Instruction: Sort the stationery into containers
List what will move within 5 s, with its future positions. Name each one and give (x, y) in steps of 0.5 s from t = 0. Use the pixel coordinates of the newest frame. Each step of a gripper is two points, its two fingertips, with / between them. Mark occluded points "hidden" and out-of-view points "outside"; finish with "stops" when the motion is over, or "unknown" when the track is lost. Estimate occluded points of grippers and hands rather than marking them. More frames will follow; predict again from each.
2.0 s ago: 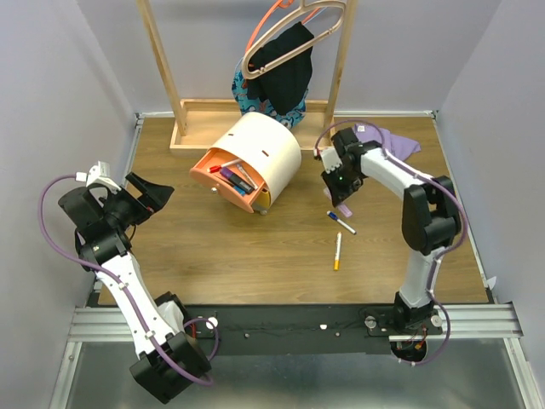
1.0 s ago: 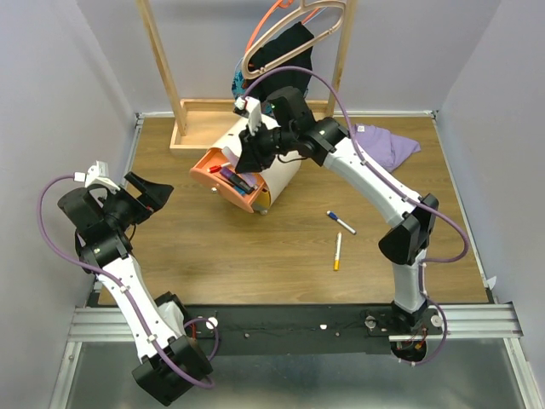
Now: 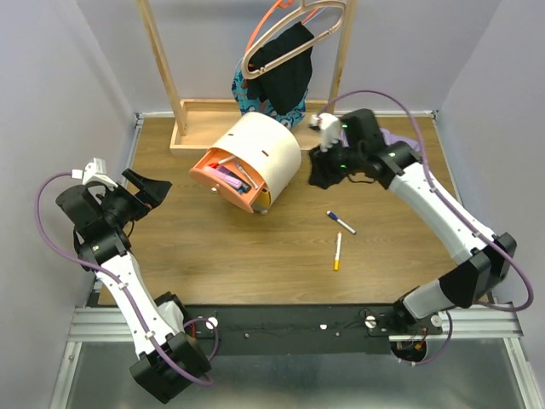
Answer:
white marker with blue cap: (341, 222) (341, 222) (341, 222) (341, 222) (342, 215) (294, 167) (249, 171) (242, 172) stops
robot's right gripper: (307, 183)/(317, 174) (333, 216)/(340, 209) (329, 218)/(335, 211) (330, 216)/(335, 211) (329, 206)/(330, 205) (280, 151)/(280, 151) (227, 153)/(227, 153) (223, 154)/(224, 152) (256, 185)/(259, 172) (327, 252)/(318, 242) (337, 261)/(327, 257)

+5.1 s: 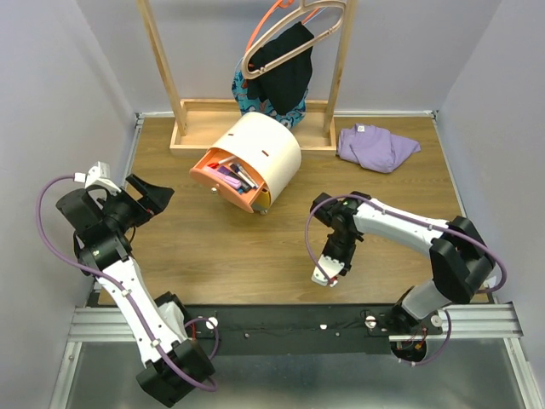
lilac highlighter: (223, 176) (223, 176) (223, 176) (223, 176) (223, 176) (223, 176) (223, 176) (223, 176) (225, 176) (227, 176) (233, 167)
white marker with yellow cap: hidden hidden hidden hidden (255, 170) (245, 167) (242, 170) (245, 175) (246, 174) (248, 173) hidden
robot's left gripper: (151, 201)/(171, 189) (150, 203)/(169, 191) (146, 203)/(165, 189) (145, 198)/(163, 184) (143, 192)/(160, 179) (145, 194)/(163, 181) (146, 195)/(164, 182) (173, 187)/(187, 182) (204, 182)/(204, 182) (224, 186)/(224, 186) (231, 175)/(231, 175)
robot's right gripper: (339, 264)/(330, 260) (337, 265)/(329, 262) (334, 263)/(332, 262) (303, 221)/(302, 220) (266, 184)/(266, 183) (229, 158)/(229, 157) (223, 158)/(224, 150) (231, 133)/(231, 133) (250, 115)/(250, 115) (255, 124)/(255, 124) (254, 124)/(254, 124)

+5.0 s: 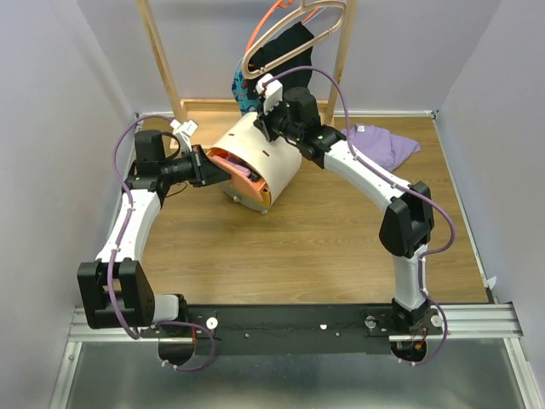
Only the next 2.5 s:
orange drawer: (237, 172) (239, 167) (239, 167) (239, 167) (245, 170) (257, 175)
robot's left gripper: (231, 175)/(231, 175) (241, 165)/(241, 165) (215, 147)/(215, 147) (202, 135)/(202, 135) (213, 159)/(213, 159) (218, 170)/(218, 170)
robot's right gripper: (254, 124)/(254, 124) (253, 124)/(253, 124) (274, 132)/(274, 132) (305, 150)/(305, 150) (303, 156)/(303, 156) (301, 152)/(301, 152)

